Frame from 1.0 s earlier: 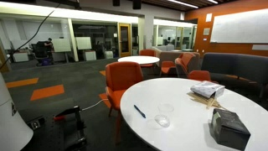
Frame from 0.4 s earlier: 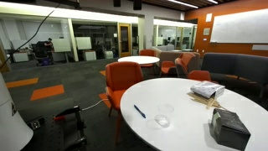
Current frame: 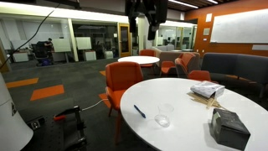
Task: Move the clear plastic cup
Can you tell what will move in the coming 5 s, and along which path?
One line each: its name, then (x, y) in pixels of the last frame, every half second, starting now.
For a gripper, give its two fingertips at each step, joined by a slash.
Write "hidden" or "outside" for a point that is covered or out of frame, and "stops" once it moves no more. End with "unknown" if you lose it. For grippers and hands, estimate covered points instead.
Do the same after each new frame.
clear plastic cup: (164, 115) (164, 115) (164, 115) (164, 115) (165, 116) (167, 117) (168, 117) (170, 112) (171, 108) stops
gripper: (151, 39)/(133, 32) (160, 76)/(145, 69) (165, 95)/(151, 86) (169, 104)/(155, 96) (166, 110)/(154, 102) (163, 113)/(158, 111) (162, 113)/(162, 113) (167, 102)/(167, 102) (166, 97)/(166, 97) (174, 97)/(169, 95) (176, 102)/(163, 96)

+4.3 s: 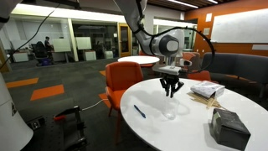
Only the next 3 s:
clear plastic cup: (170, 108) (171, 107) (172, 107) (171, 105) (165, 100) (158, 97) (155, 96)
gripper: (171, 97)/(169, 96) (176, 100)/(165, 95) (174, 104)/(164, 99) (167, 101)/(166, 100) (160, 95)/(160, 95) (152, 93)/(152, 93) (150, 92)/(150, 92)

